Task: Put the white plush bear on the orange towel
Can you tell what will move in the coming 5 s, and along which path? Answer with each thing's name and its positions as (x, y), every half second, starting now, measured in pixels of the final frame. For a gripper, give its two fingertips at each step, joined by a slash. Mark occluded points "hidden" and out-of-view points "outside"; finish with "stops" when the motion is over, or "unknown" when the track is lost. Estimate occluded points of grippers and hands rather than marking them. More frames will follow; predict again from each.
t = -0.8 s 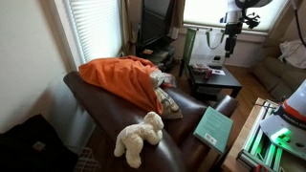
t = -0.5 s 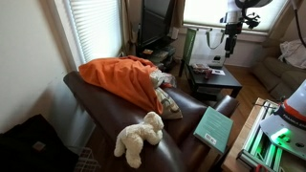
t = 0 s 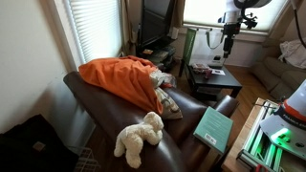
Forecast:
white plush bear: (139, 138) (139, 138) (139, 138) (139, 138) (138, 138) (138, 139) (140, 135) (130, 114) (129, 61) (136, 40) (140, 43)
gripper: (228, 54)/(226, 58) (205, 70)/(208, 78) (189, 91)/(202, 105) (180, 93)/(196, 108) (152, 96)/(164, 112) (148, 121)/(160, 136) (148, 121)/(153, 127) (139, 108)/(141, 112) (137, 56)/(137, 58) (144, 39)/(143, 41) (153, 41)/(152, 43)

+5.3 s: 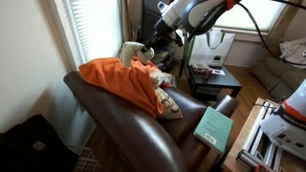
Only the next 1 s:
white plush bear: (135, 53) (134, 52) (132, 62)
gripper: (143, 51)/(142, 52) (139, 49)/(138, 50) (138, 52)/(134, 58)

